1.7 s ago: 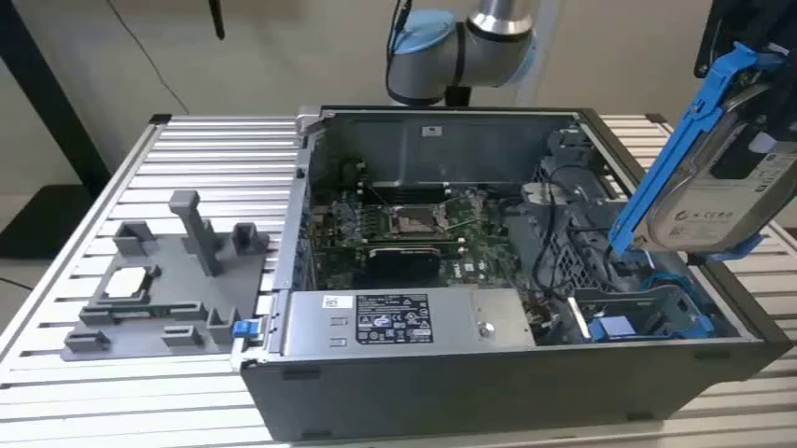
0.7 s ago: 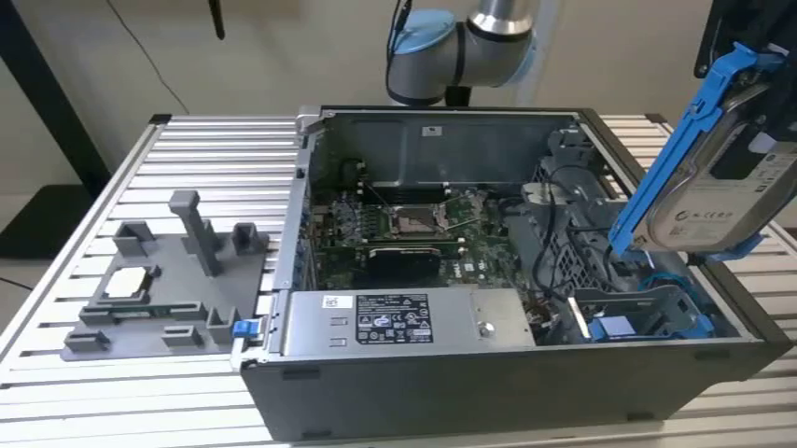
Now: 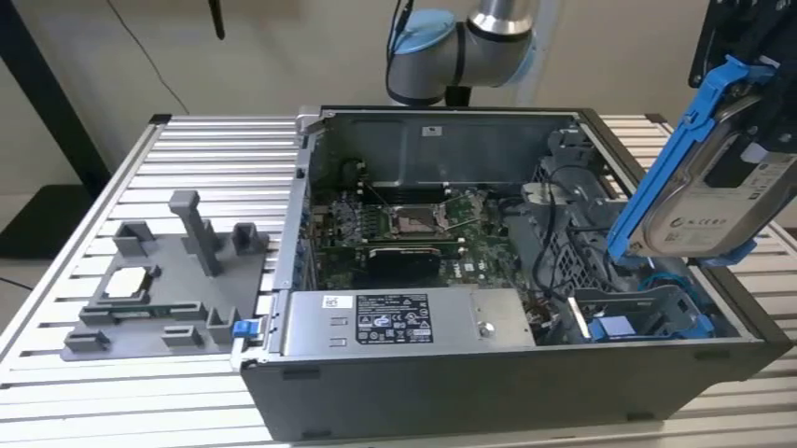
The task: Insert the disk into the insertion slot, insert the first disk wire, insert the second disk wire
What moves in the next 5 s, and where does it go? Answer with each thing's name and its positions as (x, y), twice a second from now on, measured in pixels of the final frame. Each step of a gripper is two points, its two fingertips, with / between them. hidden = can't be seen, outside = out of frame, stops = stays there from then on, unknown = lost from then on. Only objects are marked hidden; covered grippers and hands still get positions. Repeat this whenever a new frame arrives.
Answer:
hard disk in blue caddy: (727, 171) (719, 180) (712, 188) (706, 196) (700, 205) (695, 211) (689, 217) (685, 223) (682, 228) (677, 236) (673, 243)
gripper: (706, 171)/(706, 171) (700, 180)/(700, 180) (693, 189)/(693, 189) (687, 197)/(687, 197) (681, 204)/(681, 204) (676, 210)/(676, 210) (672, 215)/(672, 215) (668, 219)/(668, 219) (665, 224)/(665, 224) (664, 235)/(664, 235) (661, 242)/(661, 242)

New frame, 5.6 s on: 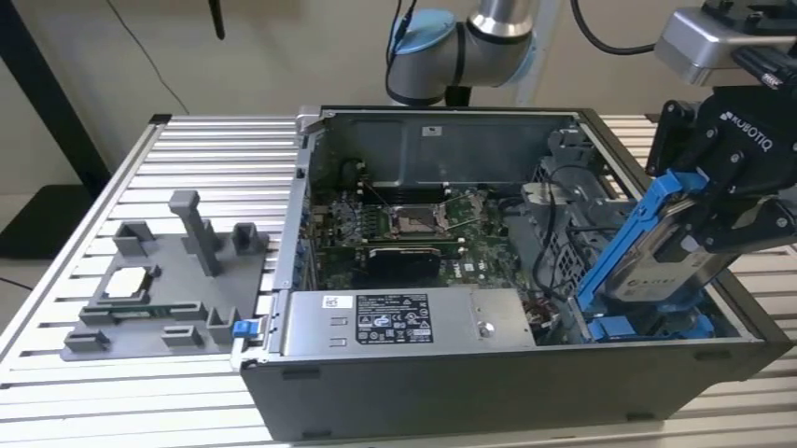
hard disk in blue caddy: (670, 246) (669, 248) (668, 250) (667, 251) (667, 251) (667, 251) (666, 254) (663, 260) (654, 272) (624, 312) (611, 329)
gripper: (657, 245)/(657, 245) (661, 245)/(661, 245) (660, 249)/(660, 249) (658, 252)/(658, 252) (656, 251)/(656, 251) (654, 251)/(654, 251) (656, 252)/(656, 252) (652, 259)/(652, 259) (637, 215)/(689, 295) (640, 208)/(693, 288) (639, 200)/(691, 280)

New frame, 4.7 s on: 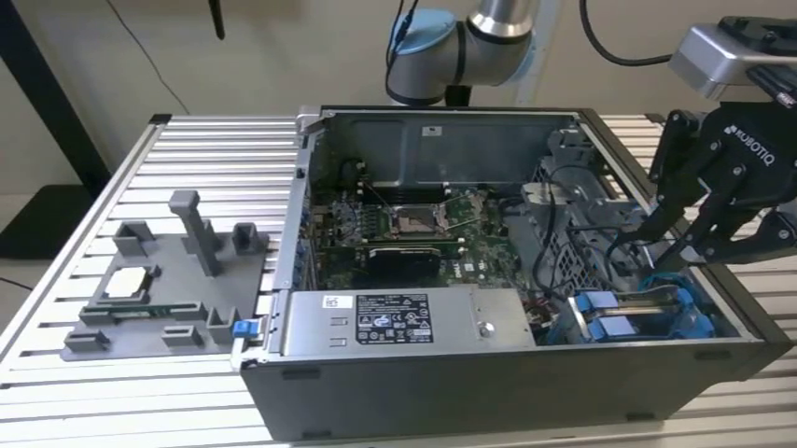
gripper: (640, 205)/(693, 285) (638, 197)/(688, 277) (633, 192)/(680, 271) (628, 189)/(674, 267) (625, 189)/(674, 266) (623, 189)/(673, 266) (618, 189)/(668, 265) (629, 233)/(629, 233) stops

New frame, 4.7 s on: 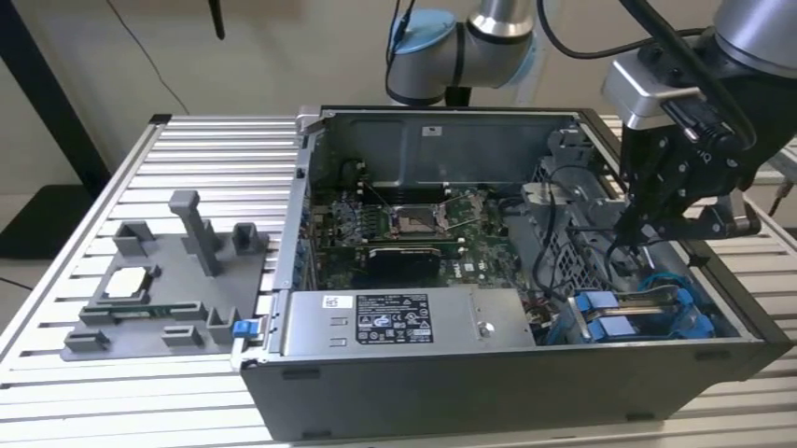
black disk cable: (613, 239) (615, 242) (617, 245) (621, 247) (624, 250) (627, 252) stops
gripper: (629, 234)/(629, 234) (636, 240)/(636, 240) (649, 247)/(649, 247) (658, 255)/(658, 255) (666, 261)/(666, 261) (674, 265)/(674, 265) (676, 268)/(676, 268) (674, 271)/(674, 271) (674, 272)/(674, 272) (673, 275)/(673, 275) (671, 279)/(671, 279)

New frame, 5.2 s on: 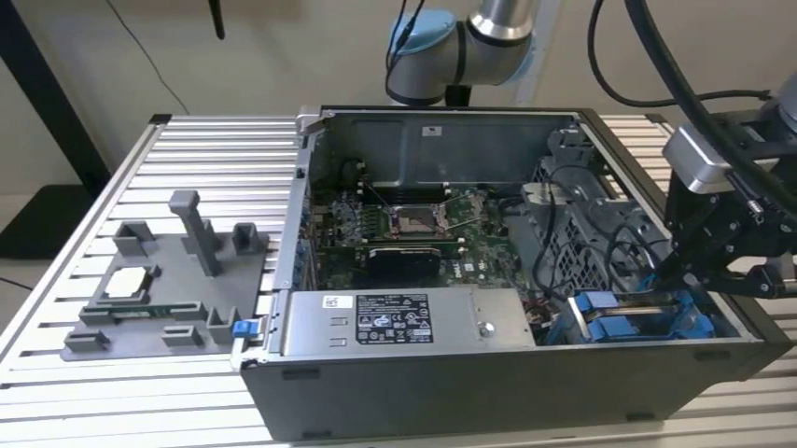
gripper: (669, 279)/(669, 279) (666, 279)/(666, 279) (664, 281)/(664, 281) (663, 282)/(663, 282) (663, 284)/(663, 284) (662, 285)/(662, 285) (661, 287)/(661, 287) (660, 288)/(660, 288) (660, 288)/(660, 288) (658, 291)/(658, 291) (646, 246)/(690, 325)

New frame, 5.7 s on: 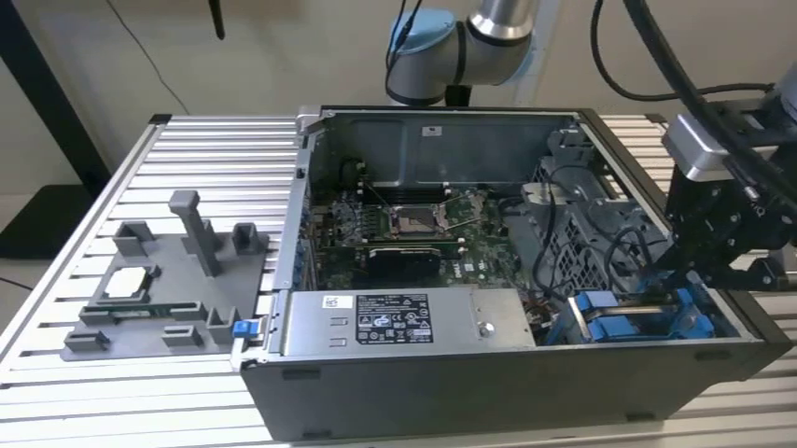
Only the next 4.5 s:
gripper: (657, 230)/(704, 310) (665, 219)/(715, 299) (667, 216)/(718, 297) (673, 216)/(725, 296) (685, 216)/(739, 296) (695, 215)/(750, 295) (697, 214)/(751, 293) (694, 209)/(745, 289) (691, 207)/(740, 286) (691, 205)/(738, 285)

